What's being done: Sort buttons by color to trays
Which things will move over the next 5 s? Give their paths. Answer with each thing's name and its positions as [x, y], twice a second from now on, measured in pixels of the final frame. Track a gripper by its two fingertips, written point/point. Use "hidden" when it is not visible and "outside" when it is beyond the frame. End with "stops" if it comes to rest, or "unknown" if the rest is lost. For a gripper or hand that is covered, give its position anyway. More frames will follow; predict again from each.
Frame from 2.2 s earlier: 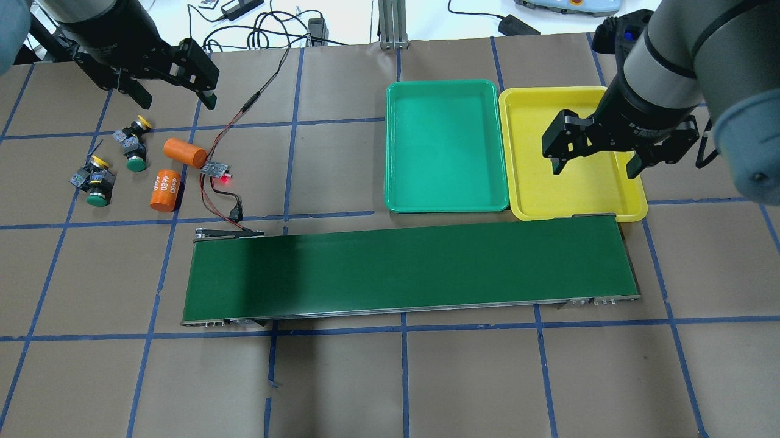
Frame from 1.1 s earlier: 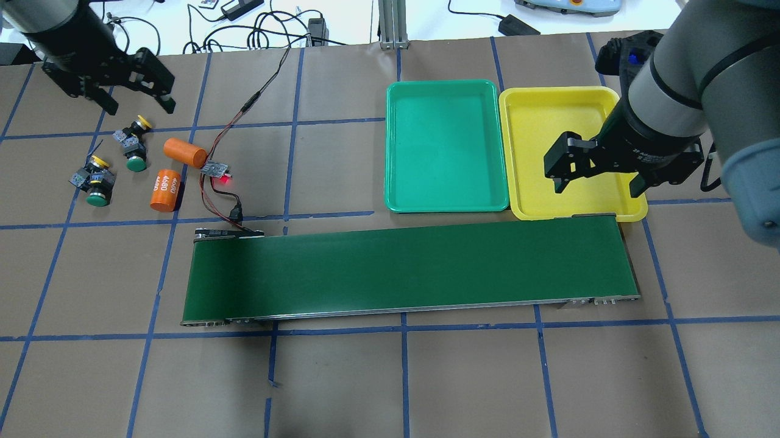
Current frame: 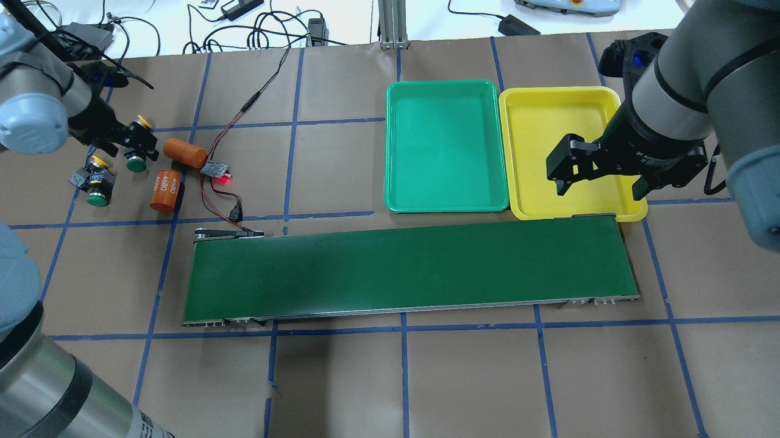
orange cylinder with white print: [166, 191] [166, 191] [169, 193] [168, 183] [201, 215] [234, 248] [237, 248] [247, 255] [266, 269] [286, 283] [290, 270]
robot's left gripper: [115, 153]/[153, 156] [156, 173]/[190, 177] [165, 185]/[187, 187] [167, 176]/[186, 179] [207, 198]/[222, 211] [243, 234]/[251, 254] [248, 236]/[255, 257] [249, 236]/[258, 260] [232, 192]/[244, 233] [165, 95]/[170, 133] [121, 99]/[132, 128]
robot's right gripper: [562, 189]/[632, 194] [564, 187]/[634, 192] [565, 186]/[634, 191] [565, 186]/[635, 191] [565, 187]/[636, 192] [568, 187]/[637, 190] [569, 186]/[639, 188] [569, 184]/[639, 186] [569, 184]/[639, 186] [573, 183]/[644, 185] [582, 180]/[653, 183]

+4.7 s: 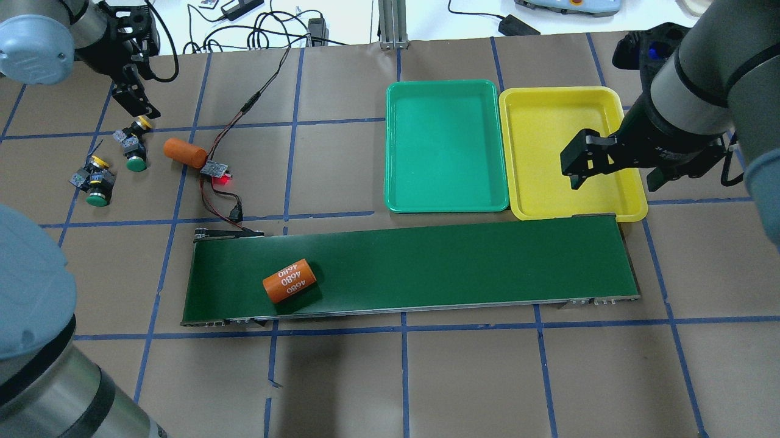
orange cylinder with white print: [289, 281] [292, 266] [300, 265] [314, 271] [323, 273] [330, 271] [340, 268] [350, 266] [359, 266] [370, 265] [379, 265]
green push button: [100, 187] [100, 187] [100, 187] [100, 187] [100, 187] [100, 187] [97, 185] [92, 179] [135, 184] [248, 242] [263, 271]
robot's left gripper: [153, 81]/[158, 117] [105, 113]/[121, 137] [83, 143]/[111, 153] [82, 175]/[117, 174] [71, 183]/[110, 182] [79, 192]/[117, 189] [93, 193]/[109, 191] [85, 179]/[99, 178] [161, 190]/[177, 186] [247, 254]/[263, 253] [256, 279]/[273, 280]
robot's right gripper: [576, 182]/[646, 185] [587, 178]/[658, 183] [591, 176]/[662, 182] [589, 176]/[660, 182] [589, 176]/[660, 182] [592, 170]/[663, 177] [587, 169]/[658, 175] [574, 163]/[642, 172] stops

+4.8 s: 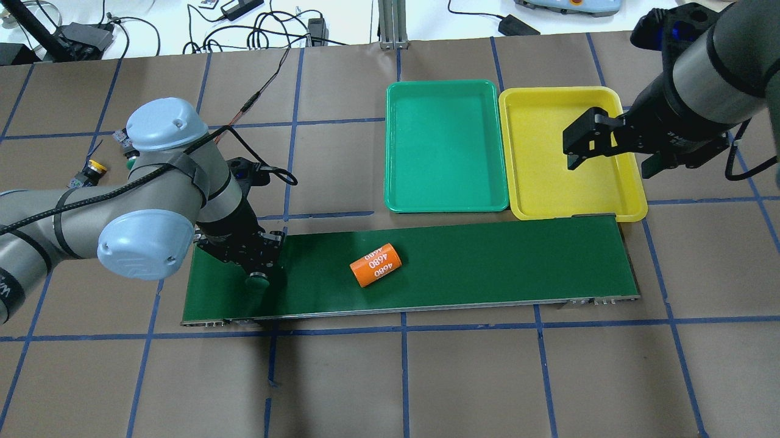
orange cylinder with white print: [375, 265] [386, 264] [397, 263] [407, 263] [416, 262] [425, 262] [435, 261] [443, 260] [451, 260] [461, 260] [471, 259]
green push button: [258, 268] [272, 277] [283, 281] [293, 280] [302, 279] [311, 279] [321, 279] [328, 278] [337, 277] [347, 277] [357, 276]
yellow push button: [88, 176] hidden [88, 176] [88, 176] [87, 177] [86, 177] [85, 176] [82, 176] [121, 191] [197, 218] [269, 245]
robot's left gripper: [255, 276]/[271, 277] [239, 258]/[277, 260] [158, 197]/[208, 195] [90, 162]/[132, 171] [52, 147]/[87, 163] [58, 162]/[89, 177] [66, 171]/[92, 183] [74, 176]/[87, 181] [109, 164]/[125, 167] [206, 209]/[226, 209] [265, 250]/[286, 250]

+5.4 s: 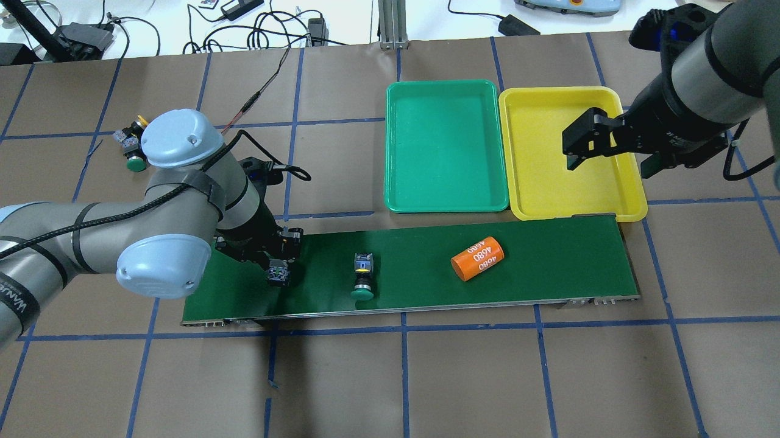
orange cylinder with white print: [478, 258] [489, 258] [496, 257] [509, 257] [519, 256] [529, 255] [540, 254] [549, 253] [560, 253] [572, 252] [584, 251]
plain orange cylinder: hidden hidden [185, 152] [185, 152] [185, 152] [187, 152] [193, 150] [190, 145] [218, 199] [246, 245] [267, 270]
green push button: [363, 276] [374, 275] [382, 274] [394, 274] [404, 273] [415, 272] [426, 271] [434, 271] [446, 270] [457, 269] [468, 269]
yellow push button: [278, 263] [290, 269] [298, 268] [311, 268] [320, 267] [331, 266] [342, 265] [350, 265] [360, 264] [371, 263] [382, 263]
robot's left gripper: [270, 269]/[291, 268] [234, 235]/[281, 229] [162, 142]/[199, 151] [164, 94]/[179, 120] [183, 108]/[185, 138] [174, 138]/[177, 166] [180, 145]/[182, 161] [171, 144]/[178, 158] [194, 200]/[203, 214] [230, 251]/[239, 271] [233, 249]/[249, 279]
robot's right gripper: [572, 163]/[640, 171] [572, 167]/[639, 175] [570, 169]/[638, 178] [568, 182]/[634, 190] [564, 197]/[628, 205] [556, 221]/[618, 230] [550, 221]/[610, 232] [527, 222]/[586, 229] [487, 227]/[544, 233] [463, 235]/[513, 243] [455, 242]/[503, 250]

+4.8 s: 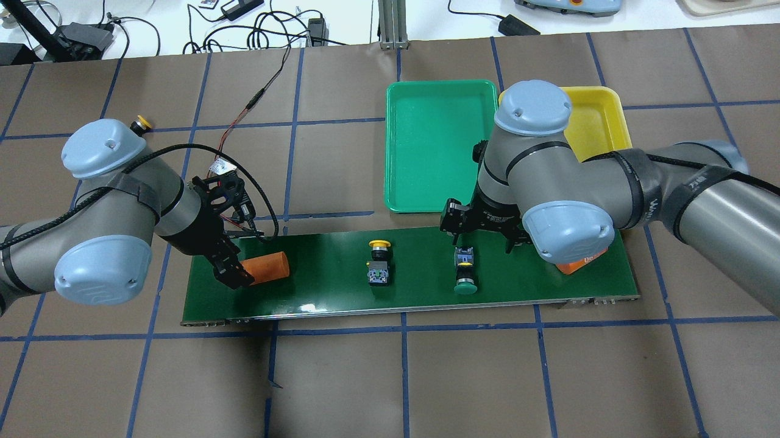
orange cylinder with white print: [580, 252] [590, 249] [596, 240] [597, 231] [604, 227] [612, 226] [624, 226] [669, 230] hidden hidden [677, 217]
plain orange cylinder: [263, 269] [273, 271] [282, 271] [295, 270] [305, 269] [313, 269] [322, 269] [332, 268] [345, 266] [357, 265] [368, 263]
green push button: [464, 269] [475, 269] [481, 263] [477, 191] [461, 145] [451, 138] stops
green push button: hidden hidden [134, 153] [134, 153] [134, 153] [134, 153] [132, 156] [147, 176] [200, 220] [256, 263] [280, 271]
yellow push button: [379, 263] [389, 263] [399, 262] [411, 261] [422, 260] [429, 260] [438, 259] [449, 259] [457, 260] [466, 255] [504, 206]
robot's left gripper: [238, 257]/[249, 279] [199, 209]/[228, 238] [105, 154]/[142, 166] [103, 139]/[141, 139] [120, 147]/[156, 144] [121, 158]/[151, 157] [126, 162]/[142, 161] [159, 191]/[178, 188] [217, 240]/[236, 239] [249, 264]/[269, 263] [225, 238]/[264, 235]
robot's right gripper: [458, 240]/[506, 248] [455, 253]/[499, 261] [473, 259]/[491, 263] [474, 192]/[492, 195] [451, 134]/[466, 136] [443, 127]/[473, 132] [460, 168]/[513, 176] [449, 222]/[499, 233] [439, 246]/[485, 254] [457, 255]/[475, 258] [493, 198]/[511, 201]

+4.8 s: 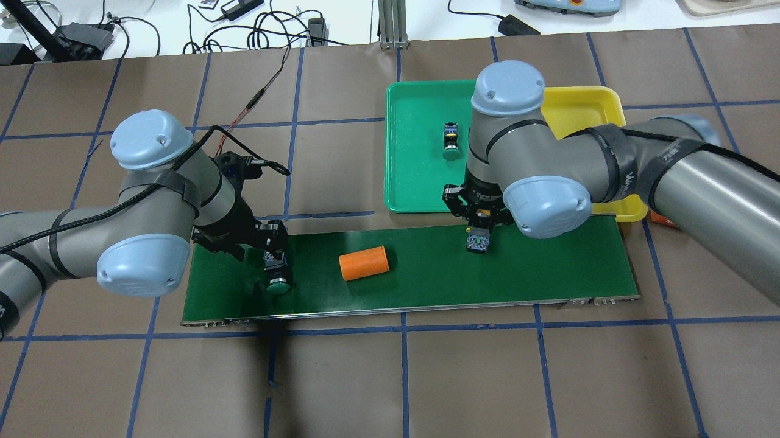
plain orange cylinder: [364, 263] [374, 263] [384, 262] [394, 261] [403, 260] [414, 260] [425, 260] [435, 259] [444, 258] [452, 258] [462, 257]
green push button: [277, 271] [288, 270] [297, 269] [306, 269] [316, 268] [326, 268] [337, 267] [347, 266] [355, 266] [364, 266] [373, 265]
yellow push button: [479, 231] [556, 154] [561, 149] [558, 152] stops
yellow push button: hidden hidden hidden hidden [133, 131] [144, 134] [178, 155] [225, 194] [257, 233] [285, 259] [299, 264]
robot's left gripper: [247, 257]/[278, 256] [158, 174]/[204, 172] [110, 115]/[145, 127] [113, 111]/[138, 128] [136, 139]/[155, 151] [152, 148]/[154, 149] [192, 163]/[195, 163] [242, 212]/[246, 212] [279, 250]/[282, 250] [276, 263]/[299, 260] [253, 252]/[301, 247]
robot's right gripper: [472, 227]/[489, 230] [546, 148]/[564, 150] [564, 130]/[580, 132] [551, 129]/[598, 135] [579, 135]/[639, 142] [587, 157]/[655, 163] [580, 174]/[647, 182] [555, 199]/[618, 209] [545, 214]/[605, 221] [542, 207]/[602, 215] [536, 207]/[596, 216]

